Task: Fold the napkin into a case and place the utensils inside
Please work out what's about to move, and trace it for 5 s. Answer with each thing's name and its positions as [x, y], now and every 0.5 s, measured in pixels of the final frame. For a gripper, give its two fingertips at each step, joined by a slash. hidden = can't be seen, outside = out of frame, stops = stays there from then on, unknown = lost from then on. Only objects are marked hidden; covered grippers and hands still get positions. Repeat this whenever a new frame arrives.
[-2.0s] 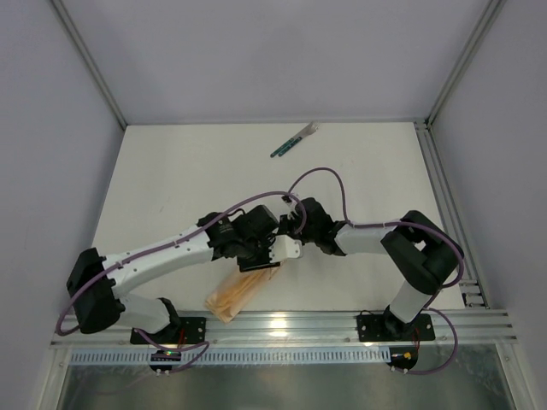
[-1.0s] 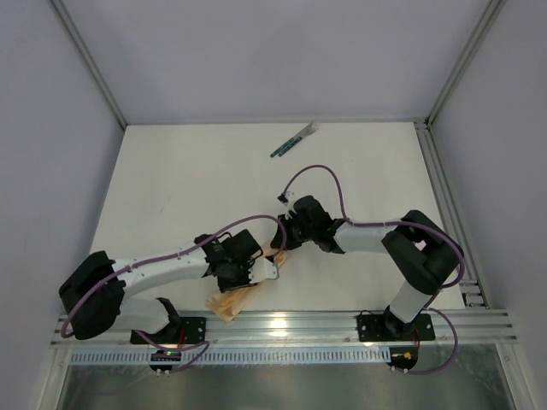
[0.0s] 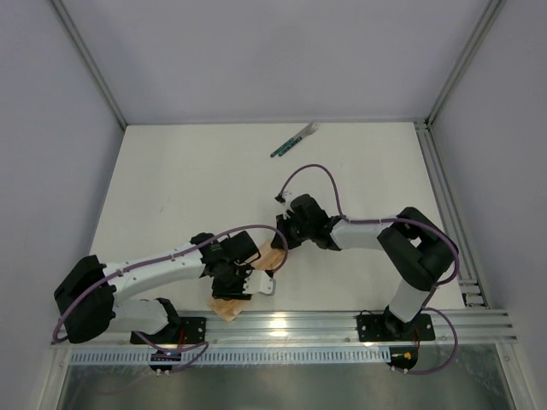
peach cloth napkin: [248, 279] [245, 269] [243, 254] [243, 255] [243, 256] [242, 258] [240, 261] [236, 265] [233, 268] stops
robot's left gripper: [231, 289]/[228, 300] [223, 285]/[222, 292] [240, 247]/[239, 261] [255, 224]/[262, 240] [256, 228]/[260, 238] [257, 234]/[257, 234] [255, 232]/[255, 232] [252, 238]/[252, 238] [248, 241]/[248, 241] stops
robot's right gripper: [273, 245]/[273, 245] [264, 229]/[264, 229] [263, 219]/[263, 219] [262, 220]/[262, 220] [262, 221]/[262, 221] [261, 222]/[263, 222] [269, 222]/[276, 220] [271, 227]/[275, 227] stops

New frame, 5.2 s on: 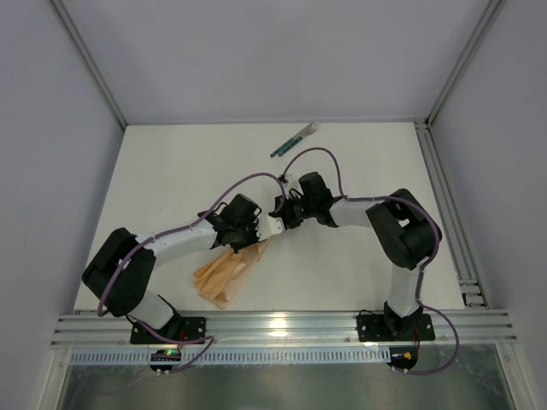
robot's left gripper: [247, 242]/[247, 242] [247, 242]/[247, 242] [240, 253]/[240, 253] [242, 250]/[242, 250] [246, 247]/[246, 247] [252, 245]/[252, 246] stops
robot's right gripper: [267, 229]/[272, 227] [263, 235]/[266, 233] [263, 234]/[263, 234] [262, 234]/[263, 234] [264, 228]/[270, 226] [272, 224]/[279, 222] [283, 227]/[290, 228] [277, 235]/[282, 235] [271, 236]/[275, 237] [267, 241]/[268, 242] [266, 239]/[266, 239]

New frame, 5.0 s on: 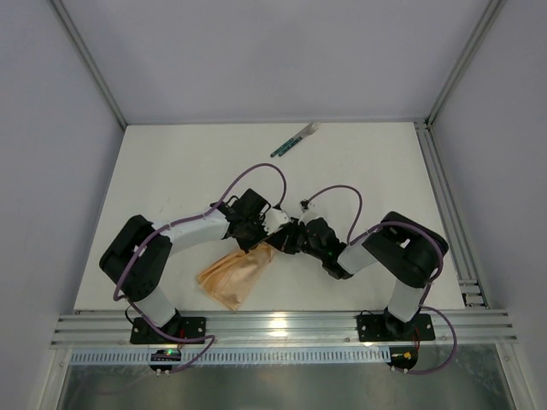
robot's left gripper: [255, 248]/[255, 248] [255, 248]/[256, 249] [256, 238]/[261, 249] [229, 244]/[234, 253] [248, 231]/[254, 241] [255, 238]/[260, 248] [259, 240]/[259, 241] [258, 241]/[259, 242] [255, 243]/[257, 245] [253, 243]/[253, 243] [250, 238]/[254, 247]

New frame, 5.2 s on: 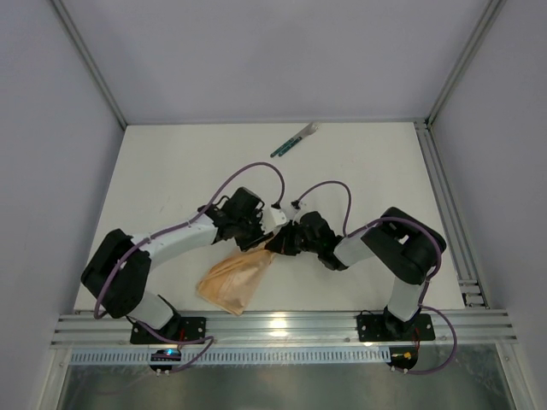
robot's left gripper: [253, 237]/[257, 246] [253, 243]/[254, 248] [251, 238]/[255, 247] [249, 233]/[252, 241] [237, 221]/[245, 231] [238, 222]/[244, 228] [244, 233]/[244, 233] [247, 232]/[247, 232] [249, 241]/[249, 241] [257, 256]/[257, 256] [259, 248]/[259, 248]

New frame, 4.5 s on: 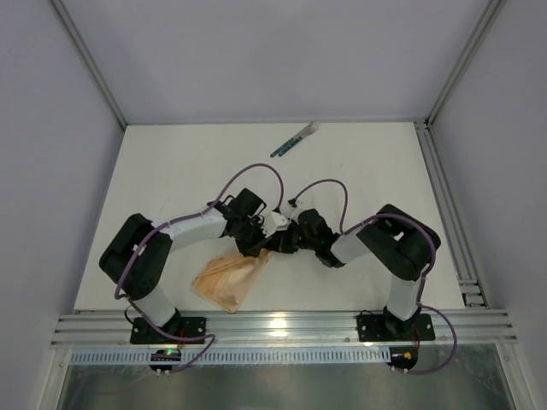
peach cloth napkin: [232, 278] [233, 272] [234, 268] [233, 268] [232, 268] [234, 267] [236, 265] [238, 265] stops
robot's left gripper: [257, 255]/[257, 255] [259, 248]/[259, 248] [260, 244]/[260, 244] [258, 240]/[258, 240] [259, 239]/[259, 239] [260, 239]/[260, 239] [261, 240]/[261, 240] [261, 238]/[261, 238] [264, 241]/[264, 241] [269, 242]/[269, 242] [272, 241]/[272, 241]
robot's right gripper: [263, 245]/[264, 245] [269, 245]/[272, 245] [263, 239]/[271, 240] [261, 237]/[267, 238] [260, 239]/[264, 239] [266, 239]/[270, 238] [277, 231]/[283, 231] [272, 224]/[281, 223] [272, 229]/[278, 229] [272, 230]/[275, 231] [277, 232]/[283, 232]

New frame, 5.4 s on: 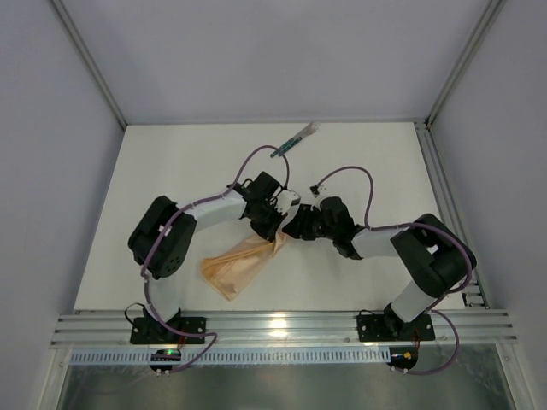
robot's left gripper: [273, 241]/[273, 241] [273, 241]/[273, 241] [273, 241]/[273, 241] [273, 241]/[273, 241] [274, 241]/[274, 241] [274, 240]/[274, 240] [275, 240]/[275, 240] [272, 235]/[272, 235] [267, 229]/[271, 233] [260, 220]/[267, 226] [222, 210]/[232, 216]
robot's right gripper: [283, 229]/[290, 229] [285, 237]/[291, 236] [273, 242]/[281, 240] [268, 244]/[279, 239] [267, 245]/[279, 239] [265, 243]/[278, 238] [265, 241]/[278, 237] [266, 236]/[275, 234] stops

